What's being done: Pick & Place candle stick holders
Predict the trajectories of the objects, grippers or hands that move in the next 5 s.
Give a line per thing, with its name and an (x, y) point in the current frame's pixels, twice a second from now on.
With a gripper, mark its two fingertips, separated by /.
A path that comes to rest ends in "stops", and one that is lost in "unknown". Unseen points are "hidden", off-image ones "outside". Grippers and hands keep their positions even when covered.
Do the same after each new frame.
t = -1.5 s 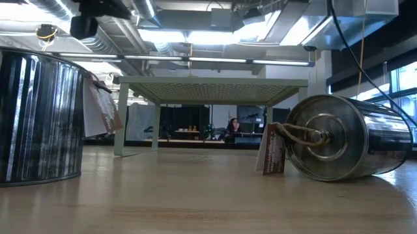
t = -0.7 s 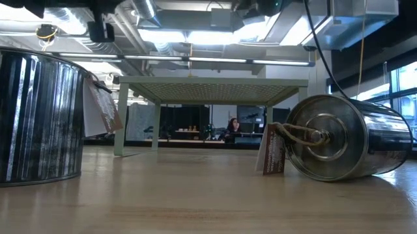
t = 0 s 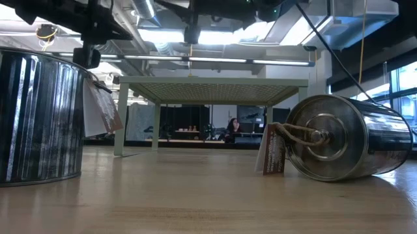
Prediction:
robot's left gripper: (131, 39)/(131, 38) (130, 38)/(131, 37) (121, 56)/(121, 56) (118, 69)/(118, 69) (117, 77)/(117, 76) (117, 78)/(117, 78) (121, 93)/(121, 92) (128, 92)/(128, 92) (129, 92)/(129, 92) (126, 85)/(126, 85) (112, 38)/(112, 38)
robot's right gripper: outside (188, 0)/(194, 21) (245, 36)/(258, 50) (292, 58)/(308, 63) (304, 67)/(311, 68) (301, 89)/(301, 89) (300, 95)/(300, 95) (284, 105)/(285, 105) (288, 100)/(288, 100) (270, 52)/(270, 52) (242, 13)/(242, 13)

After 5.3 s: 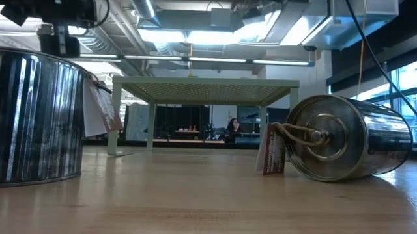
robot's left gripper: (82, 4)/(82, 3) outside outside outside outside outside outside outside outside outside outside
robot's right gripper: outside outside outside outside outside outside outside outside (297, 18)/(298, 18) (299, 24)/(300, 24) (300, 24)/(300, 24)

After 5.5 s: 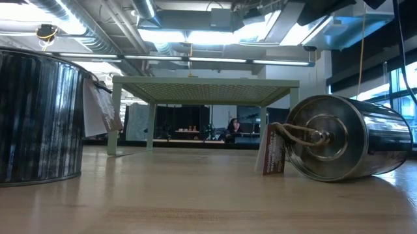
robot's right gripper: (300, 24)/(300, 24) (303, 21)/(303, 22) (310, 23)/(310, 23) (331, 36)/(332, 36) outside outside outside outside outside outside outside

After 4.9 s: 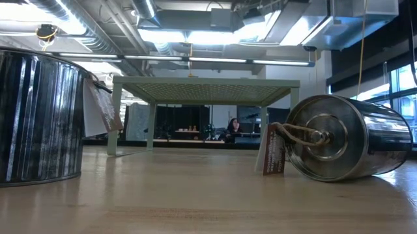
ribbed silver candle holder: hidden hidden hidden hidden hidden hidden hidden hidden (16, 18) (97, 14) (152, 18)
robot's left gripper: outside outside outside outside outside outside outside outside outside (77, 0)/outside (137, 19)/(138, 19)
robot's right gripper: outside outside (300, 1)/(300, 2) outside outside (296, 0)/(296, 1) (298, 4)/(298, 4) (302, 8)/(302, 8) outside outside outside

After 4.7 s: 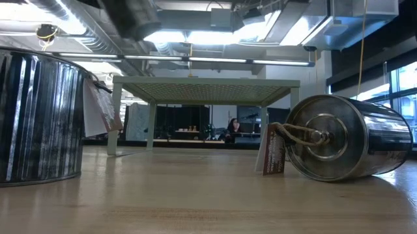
ribbed silver candle holder: (130, 12) (167, 23) (169, 41) (158, 53) (181, 44) (192, 10) (199, 16) (192, 31) (185, 46) (182, 55) (185, 54)
robot's left gripper: (108, 10)/(108, 10) (146, 23)/(146, 23) (149, 40)/(149, 40) (148, 52)/(148, 52) (170, 33)/(170, 33) (180, 13)/(180, 13) (189, 22)/(189, 22) (177, 50)/(177, 50) (173, 56)/(173, 56) stops

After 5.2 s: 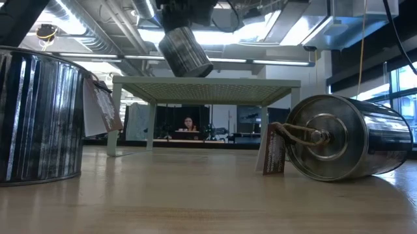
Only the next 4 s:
ribbed silver candle holder: (186, 54) (186, 56) (180, 58) stops
robot's left gripper: (176, 58)/(176, 57) (176, 59)/(176, 59) (176, 60)/(175, 58) (175, 60)/(175, 57) (185, 28)/(185, 25) (183, 25)/(183, 25) (174, 42)/(174, 42) stops

